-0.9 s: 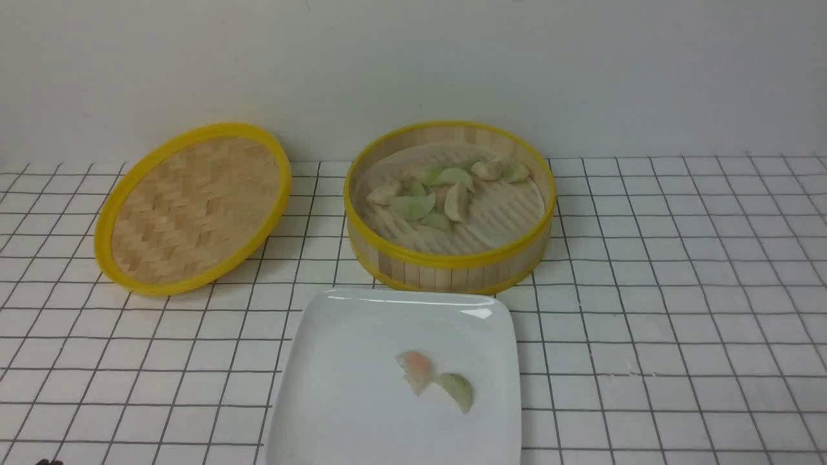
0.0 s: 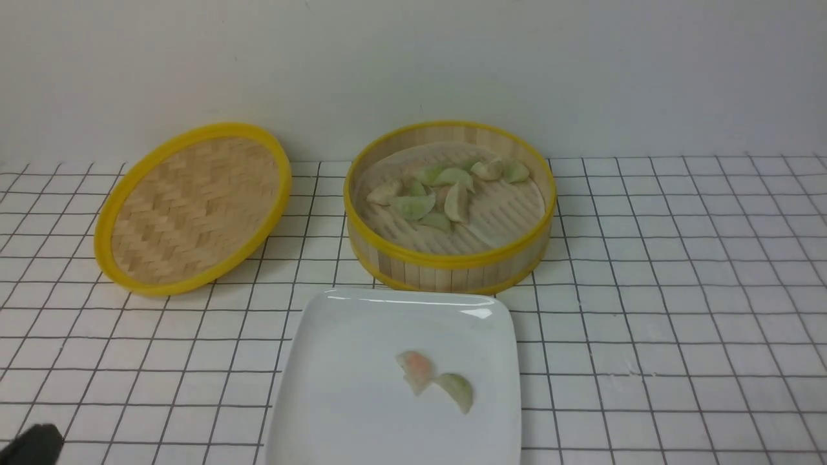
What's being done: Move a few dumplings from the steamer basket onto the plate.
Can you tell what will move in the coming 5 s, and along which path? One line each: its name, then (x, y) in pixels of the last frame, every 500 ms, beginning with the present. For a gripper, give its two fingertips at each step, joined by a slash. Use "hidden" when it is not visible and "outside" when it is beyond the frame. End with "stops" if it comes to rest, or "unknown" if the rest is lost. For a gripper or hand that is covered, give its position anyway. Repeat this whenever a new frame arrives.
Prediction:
green dumpling: (413, 207) (413, 207) (413, 207) (413, 207) (413, 207) hidden hidden (359, 338) (358, 403) (361, 410) (359, 411)
robot's left gripper: (55, 444)/(55, 444) outside (256, 193)/(256, 193) (390, 177)/(390, 177) (409, 181)/(419, 190) (399, 209)/(413, 224) (405, 109)/(422, 122) (354, 321)/(375, 331) (366, 280)/(413, 302) (387, 152)/(428, 172) (384, 189)/(406, 202)

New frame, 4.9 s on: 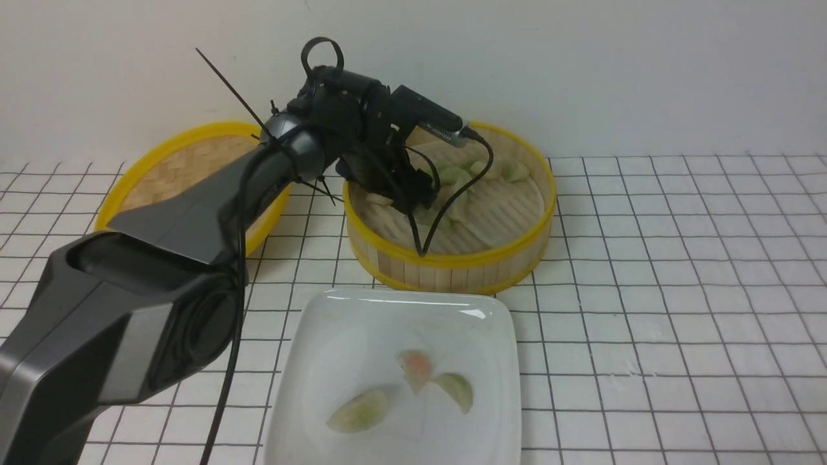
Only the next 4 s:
cream-white dumpling: (385, 192) (369, 140) (393, 237) (426, 372) (433, 399) stops
robot's left gripper: (377, 182)/(411, 203) (369, 160)/(382, 167) (329, 269)/(344, 276) (348, 313)/(391, 336) (320, 113)/(320, 113) outside outside outside outside

